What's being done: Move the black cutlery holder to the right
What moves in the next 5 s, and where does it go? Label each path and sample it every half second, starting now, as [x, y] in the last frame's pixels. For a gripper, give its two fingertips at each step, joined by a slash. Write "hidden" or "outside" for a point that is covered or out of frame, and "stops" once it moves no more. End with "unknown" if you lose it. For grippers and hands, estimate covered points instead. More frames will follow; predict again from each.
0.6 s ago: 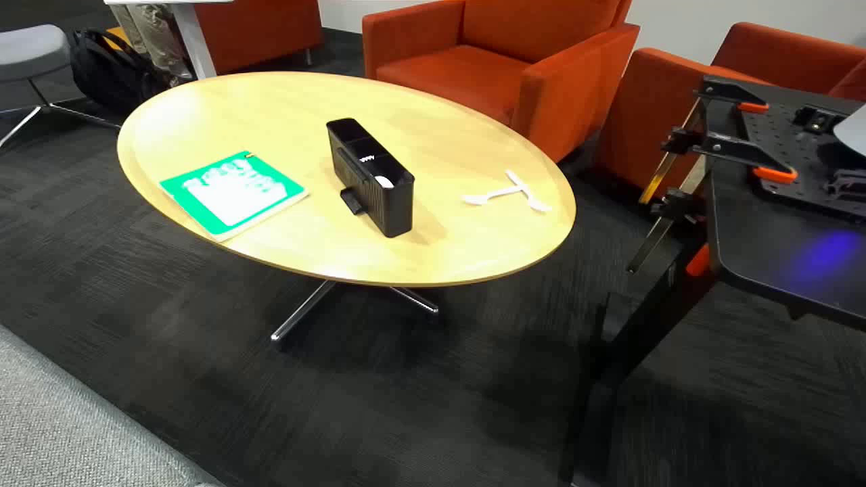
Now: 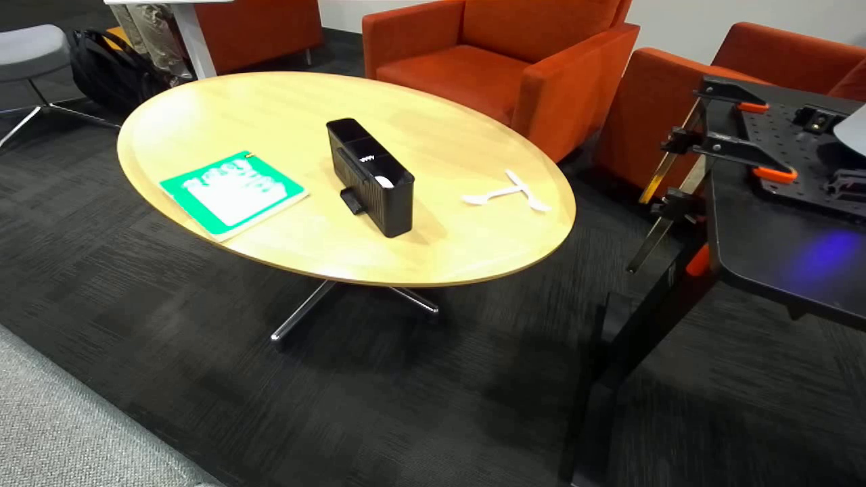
gripper: outside outside outside [436, 43]/[392, 46] [430, 51]/[387, 54] [426, 89]/[385, 98] [416, 114]/[376, 123] [411, 125]/[371, 136] [406, 132]/[367, 143] [398, 141]/[376, 148] [381, 147]/[379, 147]

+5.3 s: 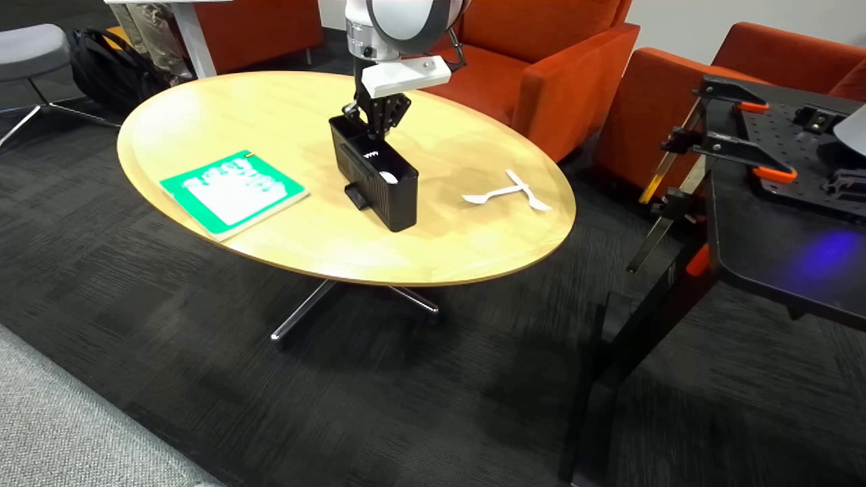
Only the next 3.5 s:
black cutlery holder: [375, 172] [384, 159] [415, 137] [428, 141] [442, 144] [452, 147] stops
gripper: [380, 146]/[378, 147] [394, 136]/[392, 136] [434, 124]/[431, 124] [462, 125]/[460, 124] [473, 128]/[470, 128] [480, 132]/[461, 129] [509, 105]/[466, 100] [525, 46]/[478, 35]

